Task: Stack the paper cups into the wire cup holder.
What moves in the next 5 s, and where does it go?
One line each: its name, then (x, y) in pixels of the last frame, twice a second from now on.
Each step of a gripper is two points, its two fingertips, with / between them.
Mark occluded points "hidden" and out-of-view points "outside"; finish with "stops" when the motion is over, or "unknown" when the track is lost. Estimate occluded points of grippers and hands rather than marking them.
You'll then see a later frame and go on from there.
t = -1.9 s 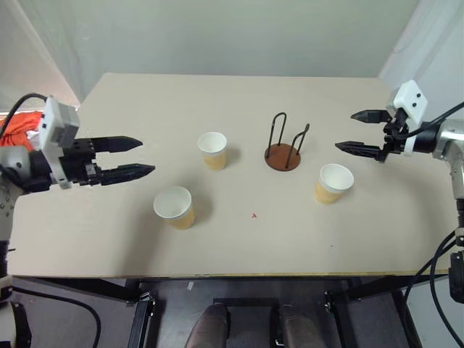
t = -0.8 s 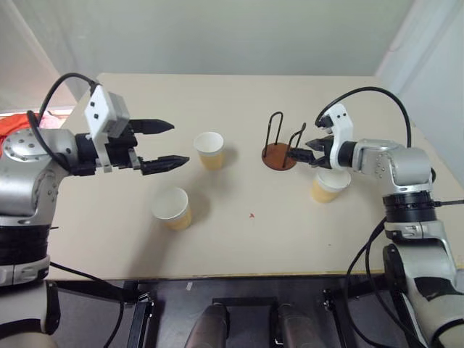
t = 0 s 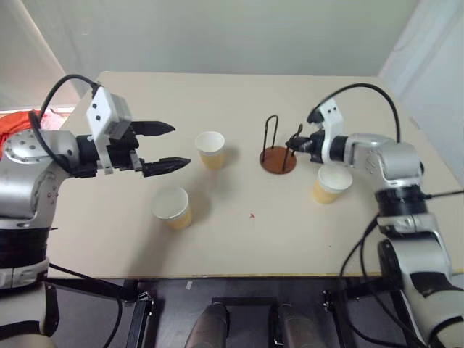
wire cup holder with wooden base: (279, 151) (257, 196) (252, 205) stops
yellow and white paper cup: (332, 183) hidden (328, 184) (328, 182) (305, 174) (277, 165) (257, 158) (254, 189) (253, 197) stops
yellow and white paper cup: (172, 208) (172, 208) (172, 207) (171, 208) (170, 208) (170, 208) (170, 208) (169, 207) (169, 207) (167, 208) (175, 183)
left gripper: (175, 129)/(191, 160) (181, 154)/(188, 190) (180, 158)/(185, 193) (188, 146)/(192, 182) (185, 146)/(190, 182) (178, 149)/(184, 184) (173, 154)/(180, 188) (168, 155)/(176, 191) (165, 188)/(160, 227) (167, 208)/(161, 231) (173, 189)/(175, 201)
right gripper: (291, 140)/(286, 144) (272, 185)/(269, 191) (276, 188)/(272, 204) (322, 168)/(317, 196) (312, 163)/(306, 188) (285, 162)/(278, 181) (265, 162)/(258, 175) (259, 173)/(264, 193) (248, 163)/(254, 197) (256, 154)/(257, 190) (300, 147)/(297, 184)

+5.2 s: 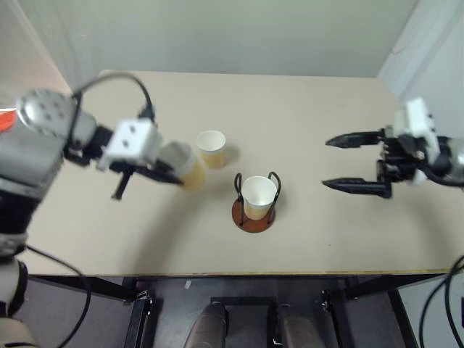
wire cup holder with wooden base: (254, 207) (253, 204) (259, 207) (263, 206) stops
yellow and white paper cup: (258, 197) (257, 196) (263, 197) (268, 198) stops
yellow and white paper cup: (181, 166) (243, 150) (254, 165) (264, 181) (269, 192) stops
yellow and white paper cup: (212, 149) (210, 150) (215, 149) (221, 148) (221, 148) (222, 148) (222, 144) (239, 115) (269, 110) (271, 159) (270, 172)
left gripper: (176, 173)/(183, 183) (232, 151)/(239, 170) (245, 169)/(246, 183) (263, 168)/(249, 190) (250, 152)/(230, 180) (216, 137)/(210, 161) (221, 140)/(216, 155) (235, 119)/(235, 127) (256, 113)/(257, 122) (255, 158)/(255, 166) (256, 170)/(253, 176)
right gripper: (325, 144)/(322, 182) (334, 142)/(326, 181) (344, 148)/(331, 185) (348, 148)/(333, 183) (337, 139)/(321, 174) (315, 131)/(298, 164) (315, 138)/(297, 170) (342, 150)/(326, 185) (376, 169)/(367, 212) (378, 170)/(372, 218) (372, 169)/(366, 217)

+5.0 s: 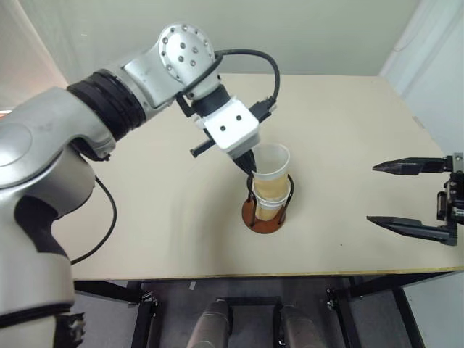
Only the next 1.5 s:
wire cup holder with wooden base: (265, 207) (261, 206) (256, 204) (252, 202)
yellow and white paper cup: (269, 199) (264, 198) (258, 196) (254, 194)
yellow and white paper cup: (270, 194) (266, 193) (259, 191) (254, 190)
yellow and white paper cup: (270, 172) (266, 178) (260, 182) (255, 186)
left gripper: (256, 170)/(253, 176) (215, 160)/(216, 167) (161, 144)/(170, 154) (110, 128)/(128, 138)
right gripper: (372, 169)/(366, 217) (368, 148)/(356, 188) (363, 121)/(345, 151) (364, 99)/(338, 118)

